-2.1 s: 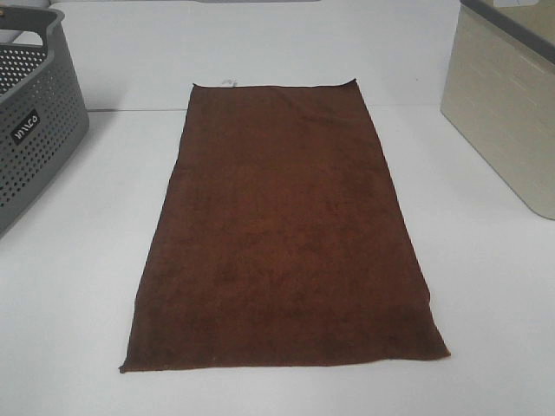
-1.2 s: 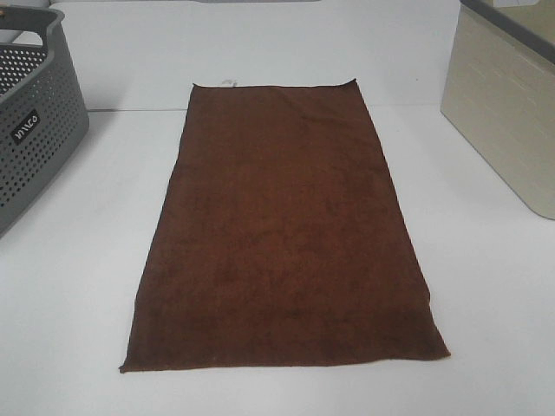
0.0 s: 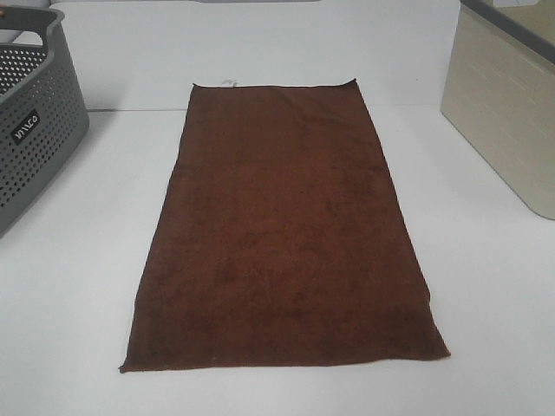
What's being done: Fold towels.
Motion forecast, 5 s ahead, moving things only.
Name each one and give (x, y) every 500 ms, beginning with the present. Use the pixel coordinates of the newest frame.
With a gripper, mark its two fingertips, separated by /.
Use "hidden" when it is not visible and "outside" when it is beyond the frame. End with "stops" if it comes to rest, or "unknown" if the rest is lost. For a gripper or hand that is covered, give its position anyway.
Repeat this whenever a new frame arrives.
brown towel: (281, 227) (281, 227) (281, 227) (281, 227) (281, 227) (281, 227) (281, 227) (281, 227) (281, 227) (279, 227) (274, 242)
left gripper: outside outside outside outside outside (111, 279)/(66, 304) (124, 283)/(84, 306) (149, 289)/(117, 308) (174, 296)/(150, 311) (165, 304)/(161, 310) (146, 319)/(142, 325)
right gripper: outside outside outside outside (518, 256)/(553, 279) (464, 268)/(526, 289) (421, 278)/(492, 296) (405, 281)/(462, 300) (390, 285)/(433, 303) (389, 298)/(397, 303) (394, 312)/(399, 317)

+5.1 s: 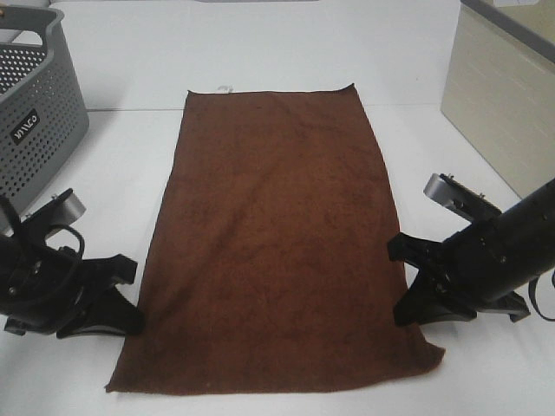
brown towel: (273, 244) (272, 262) (271, 241) (272, 194) (273, 179) (274, 174) (275, 169) stops
left gripper: (143, 321)/(140, 327) (132, 339)/(128, 346) (134, 280)/(130, 286) (163, 160)/(159, 165) (184, 117)/(171, 123) (195, 108)/(168, 119) (207, 99)/(164, 115) (203, 115)/(151, 134) (194, 140)/(136, 162) (188, 163)/(130, 186) (192, 185)/(135, 205)
right gripper: (395, 314)/(400, 319) (406, 335)/(411, 341) (397, 275)/(402, 280) (367, 155)/(371, 159) (352, 118)/(365, 122) (345, 116)/(374, 122) (338, 115)/(383, 122) (341, 130)/(390, 142) (347, 152)/(396, 168) (350, 172)/(401, 186) (352, 182)/(402, 194)

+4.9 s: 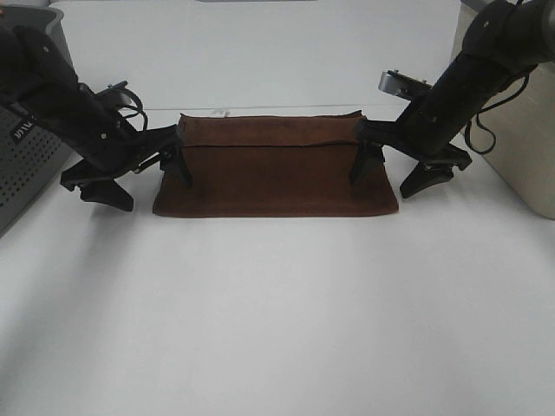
brown towel: (276, 167) (276, 167) (275, 169) (271, 185) (267, 195) (262, 171) (259, 169) (259, 172) (260, 172) (254, 173) (227, 175)
left gripper: (191, 184)/(131, 205) (198, 191)/(157, 205) (178, 203)/(174, 207) (162, 213)/(159, 217) (144, 218)/(141, 223) (147, 155)/(143, 160) (161, 151)/(140, 161) (179, 156)/(133, 175) (174, 162)/(139, 180) (167, 167)/(162, 171) (139, 155)/(135, 158)
right gripper: (352, 181)/(403, 193) (352, 191)/(394, 199) (366, 195)/(370, 198) (376, 208)/(380, 210) (381, 206)/(385, 209) (370, 150)/(374, 153) (354, 152)/(376, 158) (340, 156)/(394, 167) (342, 145)/(400, 156) (342, 147)/(400, 158) (341, 153)/(400, 165)

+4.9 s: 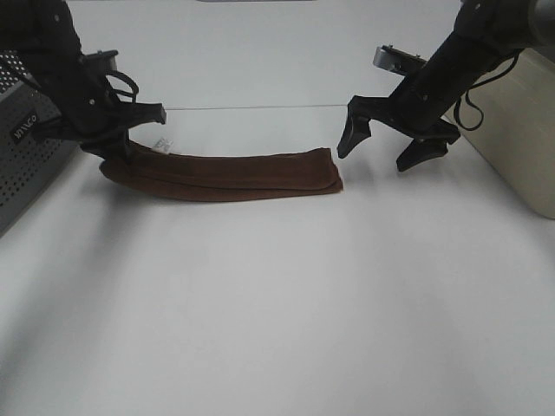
brown towel: (225, 175) (239, 172) (253, 170) (256, 171) (259, 172) stops
left gripper: (129, 157)/(125, 159) (206, 144)/(201, 146) (268, 131)/(259, 133) (233, 118)/(202, 125) (198, 105)/(146, 117) (184, 95)/(125, 107) (170, 75)/(106, 81) (114, 14)/(37, 13) outside outside outside
right gripper: (341, 155)/(400, 167) (343, 137)/(404, 152) (338, 121)/(400, 140) (289, 124)/(342, 151) (239, 127)/(283, 163) (255, 123)/(298, 159) (291, 107)/(338, 138) (354, 71)/(420, 93) (450, 42)/(539, 55) outside outside

